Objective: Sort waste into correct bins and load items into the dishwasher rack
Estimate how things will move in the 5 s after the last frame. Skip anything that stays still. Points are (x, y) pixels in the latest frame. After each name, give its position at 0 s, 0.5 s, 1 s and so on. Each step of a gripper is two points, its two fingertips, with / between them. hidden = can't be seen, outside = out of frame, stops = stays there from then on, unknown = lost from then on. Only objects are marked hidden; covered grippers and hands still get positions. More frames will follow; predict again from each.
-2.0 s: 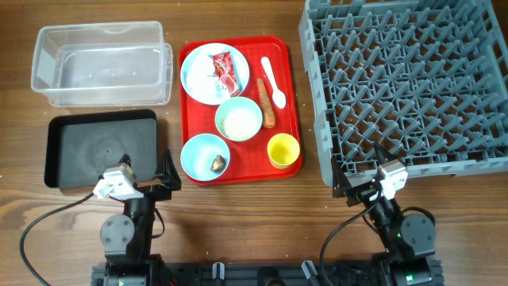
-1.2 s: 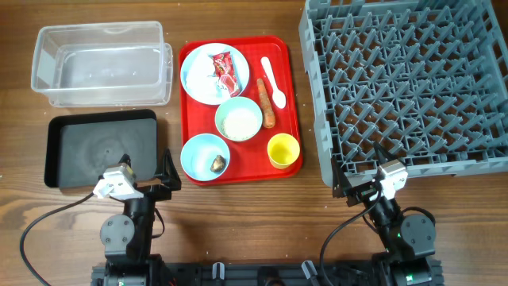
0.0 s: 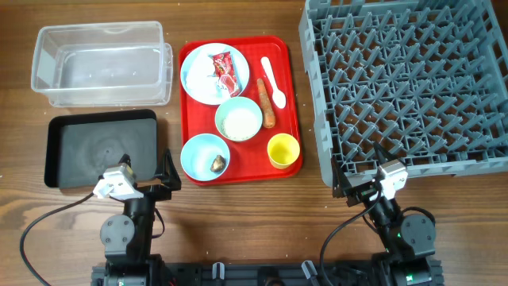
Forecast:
robot's left gripper: (128, 155)/(165, 148) (128, 155)/(165, 148) (128, 155)/(165, 148) (128, 155)/(165, 148) (128, 155)/(165, 148) (128, 155)/(165, 148) (128, 155)/(165, 148) (128, 155)/(165, 148) (134, 152)/(171, 149) (129, 55)/(177, 50) (205, 61)/(239, 60)
robot's right gripper: (334, 158)/(373, 143) (334, 158)/(373, 143) (334, 158)/(373, 143) (334, 158)/(373, 143) (334, 158)/(373, 143) (334, 158)/(373, 143) (334, 158)/(373, 143) (334, 158)/(373, 143) (344, 150)/(389, 135) (345, 76)/(396, 58) (324, 93)/(364, 82)

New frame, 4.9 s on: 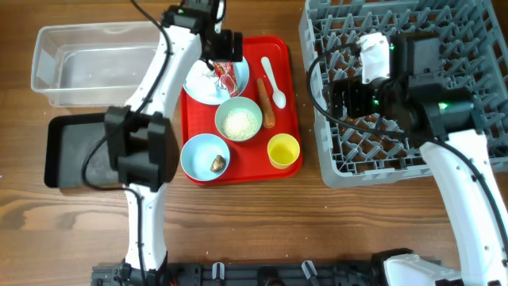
red snack wrapper: (225, 73) (220, 77) (145, 37) (129, 59) (129, 66) (129, 66) (133, 67) (134, 68) hidden (134, 68) (134, 68)
crumpled white napkin: (202, 75) (206, 80) (135, 58) (105, 69) (101, 73) (101, 73) (106, 69) stops
robot's left gripper: (203, 50)/(239, 51) (217, 72)/(218, 72) (144, 6)/(144, 6) (95, 53)/(127, 34) (103, 66)/(127, 49) (78, 86)/(103, 68) (102, 57)/(109, 52) (109, 57)/(128, 42) (171, 61)/(200, 56) (234, 124)/(260, 128) (244, 130)/(257, 134)

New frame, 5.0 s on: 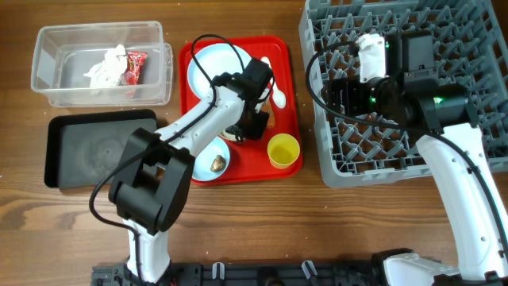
green bowl: (237, 119) (230, 120) (207, 99) (112, 129) (93, 134) (91, 124) (110, 110) (189, 103) (230, 112) (232, 118) (232, 118)
white rice: (237, 125) (230, 126) (207, 105) (111, 135) (90, 159) (97, 157) (101, 155) stops
robot's left gripper: (244, 130)/(257, 134) (248, 129)/(248, 129) (225, 93)/(225, 93) (129, 111)/(129, 111) (87, 121)/(87, 121) (76, 108)/(76, 108) (79, 105)/(79, 105) (219, 69)/(219, 69) (249, 121)/(251, 122) (217, 135)/(240, 138) (229, 160)/(233, 161)

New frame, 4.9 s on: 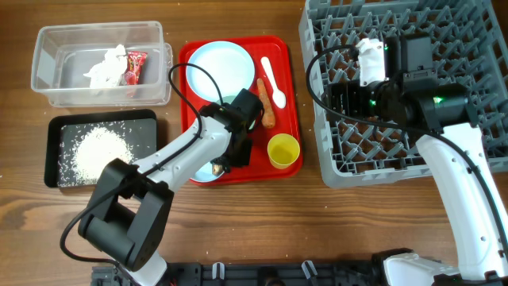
light blue bowl: (205, 158) (196, 145) (146, 130) (105, 119) (104, 119) (102, 120) (104, 122) (173, 141) (198, 152) (208, 159) (208, 159)
brown food scrap: (217, 167) hidden hidden hidden hidden hidden (107, 165) stops
robot's left gripper: (226, 159)/(236, 160) (223, 147)/(223, 147) (116, 113)/(116, 113) (93, 103)/(93, 103) (99, 118)/(99, 118) (87, 105)/(86, 105) (91, 108)/(91, 108) (206, 132)/(206, 132) (226, 160)/(235, 162) (242, 129)/(266, 136) (268, 151)/(269, 151)
robot's right gripper: (323, 98)/(364, 89) (323, 98)/(364, 89) (323, 98)/(364, 90) (324, 98)/(364, 90) (324, 99)/(364, 90) (324, 101)/(364, 92) (324, 101)/(364, 92) (323, 97)/(364, 88) (323, 96)/(364, 88) (325, 95)/(365, 86) (332, 93)/(375, 85)

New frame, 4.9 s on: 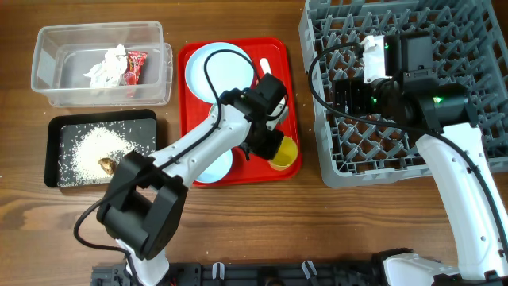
yellow cup: (282, 153) (258, 110) (233, 68) (237, 75) (343, 51) (385, 121) (373, 151) stops
carrot: hidden hidden (265, 106) (265, 106) (265, 106) (265, 106) (265, 106) (265, 106) (265, 106) (267, 108) (222, 116)
robot's left gripper: (263, 149)/(273, 153) (254, 119)/(254, 119) (226, 73)/(226, 73) (234, 77)/(233, 74) (229, 82)/(235, 73) (190, 101)/(214, 90) (189, 102)/(213, 91) (230, 63)/(264, 68) (255, 98)/(277, 105) (262, 106)/(272, 107) (256, 87)/(261, 86)
robot's right gripper: (332, 93)/(374, 85) (317, 81)/(352, 76) (250, 85)/(259, 56) (239, 85)/(240, 65) (345, 55)/(358, 53) (386, 127)/(412, 135) (365, 136)/(404, 147) (373, 98)/(415, 109) stops

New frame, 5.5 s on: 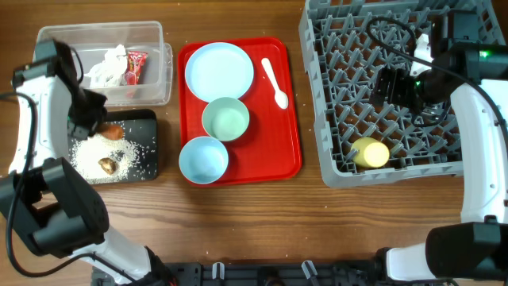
green bowl: (225, 119) (225, 119) (225, 119) (225, 119) (225, 119) (234, 118) (263, 95) (329, 43) (355, 35) (343, 44) (337, 57)
carrot: (101, 130) (114, 145) (116, 148) (107, 147) (116, 148) stops
robot's left gripper: (98, 129)/(101, 124) (111, 150)/(112, 143) (112, 129)/(134, 107) (190, 117)/(223, 115) (151, 123)/(185, 107) stops
robot's right gripper: (372, 97)/(414, 108) (372, 98)/(413, 108) (371, 96)/(412, 107) (326, 77)/(360, 80) (244, 123)/(257, 123) (252, 121)/(257, 121) (276, 103)/(276, 103) outside (373, 29)/(373, 29) (336, 44)/(357, 27) (307, 45)/(332, 22)

